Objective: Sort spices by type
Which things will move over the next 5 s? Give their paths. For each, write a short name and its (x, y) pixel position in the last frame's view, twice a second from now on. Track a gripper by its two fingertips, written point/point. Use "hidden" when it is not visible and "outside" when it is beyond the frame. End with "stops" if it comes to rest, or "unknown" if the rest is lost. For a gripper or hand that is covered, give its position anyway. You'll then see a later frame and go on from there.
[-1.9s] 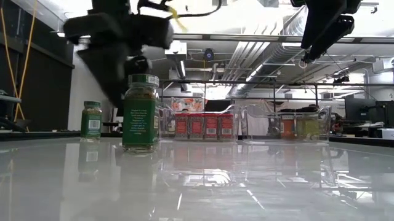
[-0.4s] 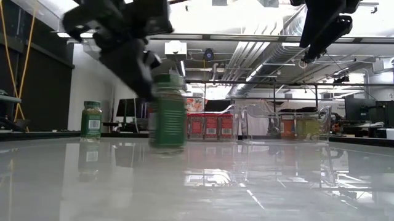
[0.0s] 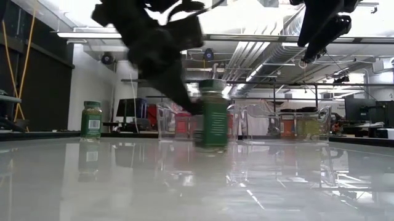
green-label spice jar: (212, 115) (277, 117) (280, 118) (282, 118) (285, 92) (289, 52) hidden hidden hidden hidden hidden
robot's left gripper: (195, 113)/(195, 113) (264, 102)/(264, 102) (194, 83)/(194, 83) (154, 75)/(154, 75) (158, 72)/(158, 72) (166, 75)/(166, 75) (170, 77)/(170, 77) stops
robot's right gripper: (300, 48)/(306, 58) (290, 39)/(296, 53) (297, 45)/(279, 55) (296, 98)/(269, 99) (289, 112)/(272, 112) outside/(336, 15) outside outside outside outside outside

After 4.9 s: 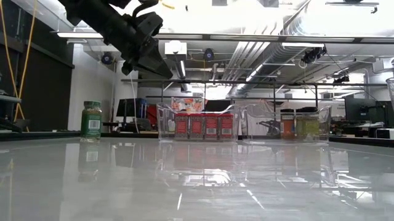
clear plastic bin: (392, 93) (392, 93) (392, 93) (392, 93) (392, 93) (392, 93) (391, 94) (390, 98) (390, 99) stops
robot's left gripper: (171, 77)/(171, 77) (186, 65)/(186, 65) (186, 68)/(186, 68) (186, 68)/(186, 68) (186, 68)/(186, 68) (184, 71)/(184, 71) (184, 72)/(184, 72) (184, 72)/(184, 72) (183, 72)/(183, 72) (183, 71)/(183, 71) (126, 19)/(125, 16)
robot's right gripper: outside outside outside outside outside outside outside outside outside outside (315, 25)/(315, 25)

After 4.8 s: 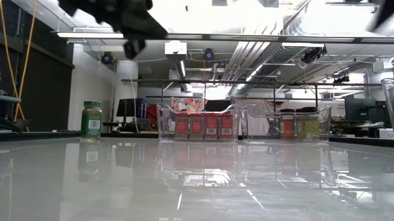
green-label oregano jar: hidden hidden hidden hidden (15, 106) (15, 106) (15, 106) (15, 106) (72, 108) (199, 113) (233, 115)
robot's left gripper: (166, 37)/(166, 36) outside outside outside (21, 60)/(21, 60) (122, 33)/(122, 33) (3, 19)/(3, 19) (17, 62)/(17, 62) (74, 70)/(74, 70) (203, 86)/(203, 86) (236, 57)/(236, 57)
robot's right gripper: (371, 34)/(371, 34) (276, 30)/(276, 30) (254, 36)/(254, 36) (254, 36)/(254, 36) (270, 29)/(270, 29) (275, 14)/(275, 14) (278, 21)/(278, 21) (277, 22)/(277, 22) (277, 22)/(277, 22) (279, 21)/(279, 21) (274, 21)/(274, 21)

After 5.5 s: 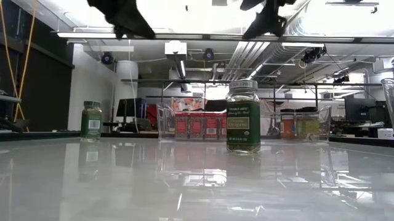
green-label oregano jar: (243, 117) (246, 115) (249, 114) (283, 77) (326, 29) hidden hidden hidden hidden hidden hidden
clear plastic bin: (389, 101) (389, 101) (389, 101) (389, 101) (389, 101) (389, 102) (389, 106) (388, 111) stops
robot's left gripper: (155, 38)/(155, 38) (145, 41)/(145, 41) (145, 37)/(145, 37) (161, 9)/(161, 9) (175, 15)/(175, 15) (178, 19)/(178, 19) (178, 18)/(178, 18) (178, 17)/(178, 17) (178, 18)/(178, 18) (177, 16)/(177, 16) (142, 41)/(142, 41)
robot's right gripper: (244, 14)/(245, 40) (232, 82)/(244, 98) (232, 111)/(243, 116) (264, 84)/(265, 89) outside/(393, 26) outside outside outside outside outside outside/(316, 25)

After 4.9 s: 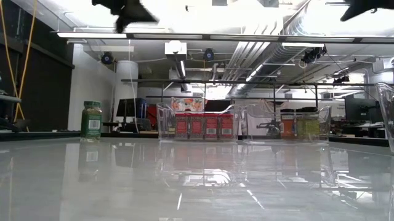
green-label spice jar: (91, 121) (91, 121) (91, 121) (92, 121) (99, 121) (131, 120) (179, 119) (227, 118) (229, 118) (228, 118) (232, 106)
robot's left gripper: (159, 22)/(159, 22) (107, 63)/(111, 64) (86, 88)/(91, 90) (90, 98)/(90, 98) (94, 104)/(94, 104) (119, 102)/(119, 102) (167, 106)/(167, 106) (224, 84)/(224, 84) (165, 34)/(165, 34) (141, 36)/(141, 36) (145, 39)/(145, 39)
robot's right gripper: outside/(339, 21) (251, 29)/(257, 50) (249, 35)/(255, 54) (248, 36)/(254, 55) (248, 37)/(254, 55) (248, 37)/(254, 55) (250, 37)/(256, 56) (252, 31)/(257, 51) (239, 47)/(233, 59) (235, 99)/(221, 103) (231, 106)/(225, 109)

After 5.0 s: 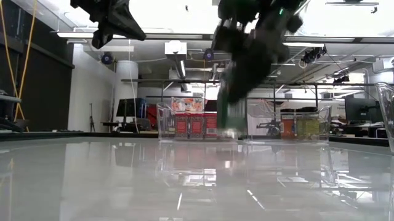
green-label spice jar: (232, 106) (310, 30) hidden hidden hidden hidden hidden hidden hidden hidden hidden
robot's left gripper: (145, 39)/(145, 39) (173, 3)/(173, 3) (187, 13)/(187, 13) (186, 14)/(186, 14) (186, 15)/(186, 15) (184, 21)/(184, 21) (183, 25)/(183, 25) (181, 30)/(181, 30) (181, 30)/(181, 30) (180, 33)/(180, 33) (180, 35)/(180, 35)
robot's right gripper: (231, 106)/(225, 109) outside/(322, 10) outside outside outside outside outside outside outside outside outside

